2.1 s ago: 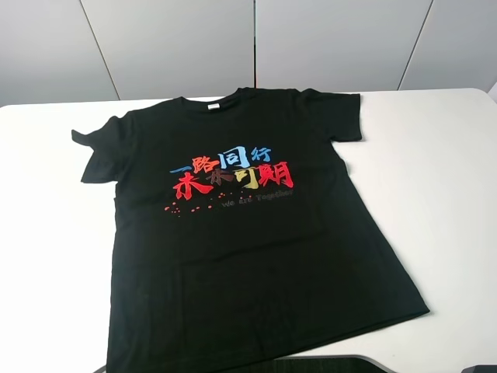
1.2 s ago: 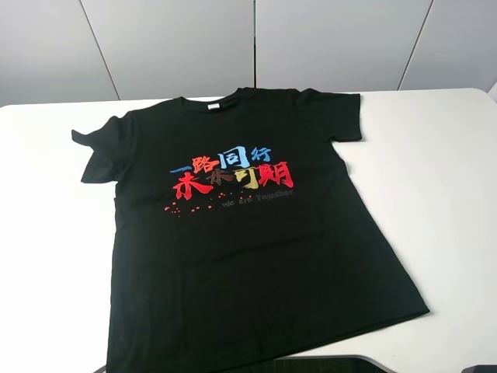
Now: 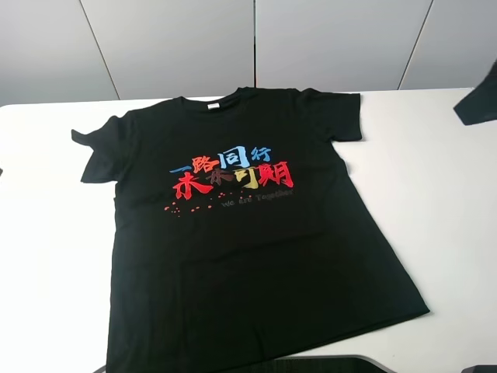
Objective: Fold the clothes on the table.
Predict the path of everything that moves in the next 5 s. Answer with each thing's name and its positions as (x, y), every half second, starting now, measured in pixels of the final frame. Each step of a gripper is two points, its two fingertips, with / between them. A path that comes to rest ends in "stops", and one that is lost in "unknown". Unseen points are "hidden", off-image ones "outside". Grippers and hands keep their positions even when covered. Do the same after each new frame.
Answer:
left gripper: (1, 173)/(2, 170) (60, 186)/(65, 181) (77, 196)/(93, 193) (77, 207)/(106, 203) (88, 205)/(120, 194) (89, 210)/(121, 201) (92, 217)/(122, 207) (97, 223)/(125, 214) (99, 227)/(126, 217) stops
right gripper: (461, 120)/(457, 113) (400, 137)/(396, 132) (384, 159)/(380, 155) (386, 170)/(382, 167) (379, 167)/(374, 163) (366, 179)/(348, 177) (361, 182)/(338, 181) (359, 181)/(336, 179) (360, 180)/(336, 178) (356, 182)/(334, 176) (349, 183)/(329, 171)

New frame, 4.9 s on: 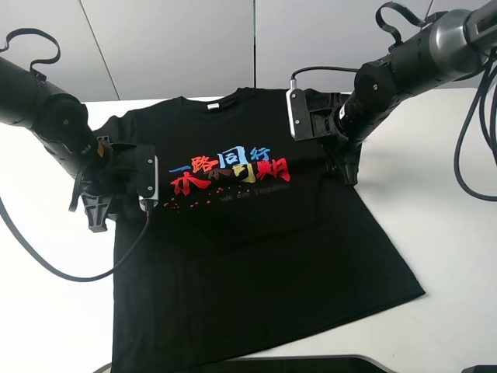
black printed T-shirt: (240, 220) (239, 217) (238, 213) (238, 208) (238, 205) (241, 199) (242, 177) (238, 138) (226, 82) (213, 84) (217, 98)
left gripper: (99, 230)/(127, 216) (100, 228)/(127, 214) (101, 227)/(129, 208) (102, 222)/(133, 199) (105, 220)/(135, 197) (109, 214)/(138, 191) (98, 173)/(129, 159) (63, 130)/(102, 119) (16, 82)/(65, 67) outside (28, 92)/(69, 81)
right gripper: (350, 183)/(330, 171) (345, 181)/(326, 168) (343, 185)/(324, 163) (343, 185)/(324, 163) (342, 186)/(324, 162) (347, 162)/(327, 136) (355, 132)/(335, 104) (377, 91)/(359, 65) (417, 44)/(394, 16) (448, 32)/(409, 5) (381, 56)/(361, 31)

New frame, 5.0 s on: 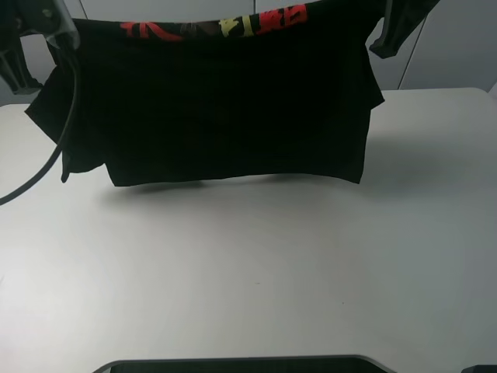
black printed T-shirt: (217, 96) (214, 119) (212, 150) (211, 196) (208, 199) (206, 196) (205, 191) (205, 189) (206, 188) stops
left gripper: (27, 89)/(68, 79) (40, 122)/(72, 103) (40, 153)/(69, 133) (20, 181)/(53, 173) (28, 210)/(58, 195) (52, 196)/(77, 185) (78, 193)/(98, 182) (91, 196)/(107, 183) (100, 197)/(114, 184) (109, 199)/(122, 187) (112, 200)/(125, 187)
right gripper: (381, 53)/(361, 27) (381, 97)/(358, 75) (387, 144)/(355, 130) (401, 195)/(354, 193) (378, 187)/(339, 178) (343, 180)/(324, 166) (328, 178)/(318, 162) (325, 179)/(318, 162) (324, 180)/(318, 163) (324, 180)/(318, 162) (323, 184)/(318, 165)

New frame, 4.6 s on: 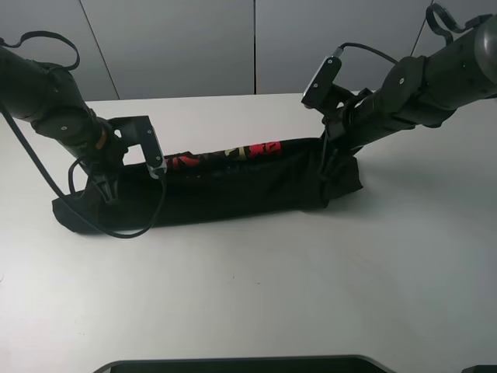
left gripper: (111, 200)/(124, 187) (112, 200)/(125, 187) (113, 200)/(126, 187) (112, 187)/(121, 174) (110, 162)/(122, 149) (114, 170)/(131, 156) (123, 175)/(129, 166) (146, 190)/(118, 197) (147, 195)/(116, 200) (148, 200)/(114, 203) (149, 203)/(113, 205)
right gripper: (324, 180)/(318, 162) (323, 185)/(318, 166) (322, 191)/(317, 171) (322, 157)/(313, 140) (331, 109)/(307, 95) (324, 132)/(297, 124) (319, 159)/(304, 142) (314, 163)/(304, 146) (309, 161)/(307, 156) (303, 159)/(310, 166) (298, 158)/(309, 171)

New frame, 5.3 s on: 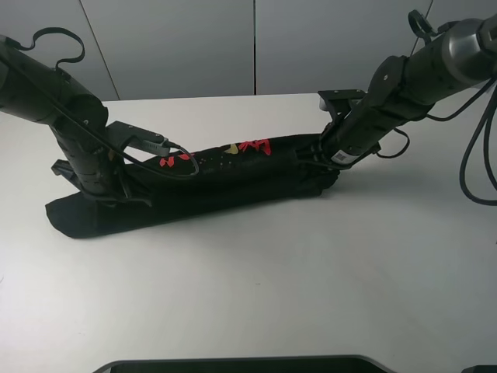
black printed T-shirt: (200, 183) (205, 176) (215, 178) (225, 180) (222, 182) (205, 185) (189, 187) (175, 190) (169, 191) (163, 190) (158, 189)
left gripper: (149, 204)/(113, 205) (147, 203)/(114, 202) (164, 147)/(143, 147) (181, 91)/(171, 92) (190, 61)/(186, 63) outside outside outside outside outside outside
right gripper: (296, 158)/(307, 170) (304, 130)/(316, 144) (298, 129)/(310, 142) (291, 127)/(304, 139) (263, 131)/(277, 142) (209, 139)/(228, 150) (156, 148)/(178, 157) (122, 169)/(147, 176) (110, 180)/(139, 186) (102, 175)/(131, 183) (109, 178)/(136, 188)

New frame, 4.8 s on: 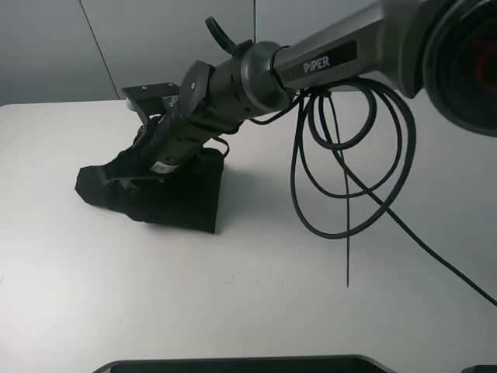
left gripper: outside outside outside outside outside (159, 139)/(153, 142) (150, 170)/(133, 174) (129, 172)/(98, 176) (113, 155)/(81, 166) (133, 157)/(106, 170) (132, 172)/(106, 183)
right gripper: (102, 177)/(130, 187) (118, 180)/(145, 188) (134, 183)/(159, 189) (162, 187)/(189, 190) (194, 190)/(223, 192) (226, 193)/(257, 193) (233, 188)/(264, 187) (226, 174)/(256, 175) (213, 175)/(240, 180) (206, 169)/(230, 176) (203, 153)/(227, 160)

